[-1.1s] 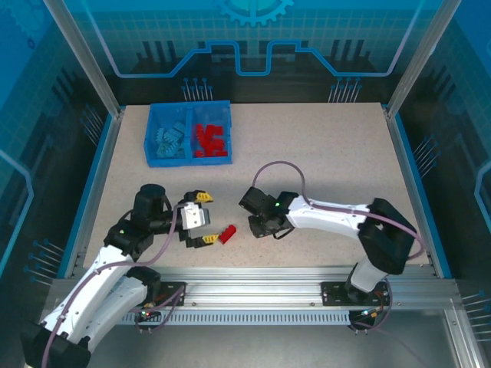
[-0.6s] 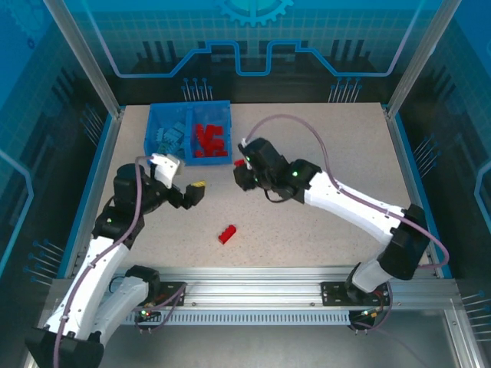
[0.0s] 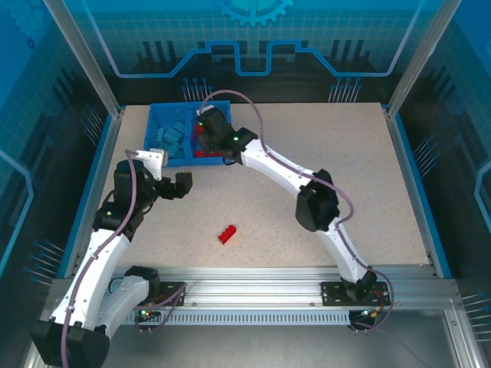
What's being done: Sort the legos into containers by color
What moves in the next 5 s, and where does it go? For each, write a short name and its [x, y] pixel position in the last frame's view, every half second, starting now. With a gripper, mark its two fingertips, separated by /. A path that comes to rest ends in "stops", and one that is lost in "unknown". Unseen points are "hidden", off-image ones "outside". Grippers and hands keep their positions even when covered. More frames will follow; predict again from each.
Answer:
red lego brick: [227, 234] [227, 234] [227, 234] [227, 234] [227, 234] [227, 234] hidden hidden hidden [217, 123] [217, 123]
robot's left gripper: [160, 169]/[188, 173] [156, 170]/[184, 173] [167, 172]/[193, 178] [219, 206]/[237, 218] [219, 228]/[233, 235] [225, 232]/[228, 233] [217, 152]/[222, 153] [209, 119]/[214, 118] [210, 117]/[219, 115] [190, 131]/[207, 131] [156, 190]/[185, 190]
robot's right gripper: [207, 136]/[213, 134] [210, 141]/[218, 137] [211, 133]/[223, 127] [266, 188]/[287, 174] [271, 216]/[290, 206] [270, 216]/[290, 207] [272, 204]/[293, 197] [287, 201]/[310, 194] [296, 202]/[320, 196] [321, 196]/[352, 193] [333, 189]/[361, 191]

